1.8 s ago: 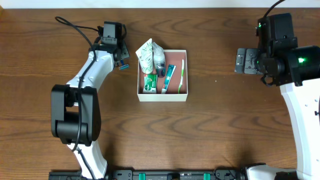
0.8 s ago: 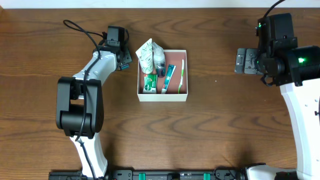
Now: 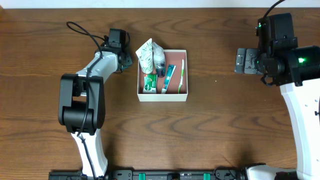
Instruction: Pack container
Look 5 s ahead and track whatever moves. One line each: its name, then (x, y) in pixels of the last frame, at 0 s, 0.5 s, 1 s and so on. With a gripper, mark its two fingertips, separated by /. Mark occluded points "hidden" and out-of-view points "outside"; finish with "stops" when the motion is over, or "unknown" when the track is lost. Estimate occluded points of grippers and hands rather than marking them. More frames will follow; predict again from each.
blue disposable razor: (121, 57) hidden hidden hidden hidden hidden (174, 82) stops
robot's left gripper: (118, 55)/(128, 53) (122, 55)/(124, 55) (120, 51)/(121, 51) (109, 32)/(111, 31) (143, 45)/(145, 45) (178, 64)/(179, 64) (182, 66)/(185, 67) (178, 63)/(188, 67) (147, 54)/(176, 61) (107, 82)/(141, 90) (75, 108)/(109, 106)

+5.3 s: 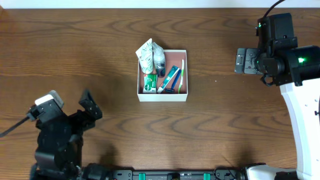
robot's left gripper: (59, 97)/(90, 86) (74, 88)/(104, 86) (80, 96)/(108, 95) (84, 98)/(111, 98) stops
robot's right gripper: (242, 60)/(274, 62) (242, 60)/(274, 62) (242, 60)/(274, 62) (242, 60)/(274, 62) (242, 60)/(274, 62) (242, 60)/(274, 62) (262, 38)/(296, 46) (250, 82)/(278, 87) (246, 95)/(271, 99) (242, 99)/(270, 101) (242, 99)/(270, 101)

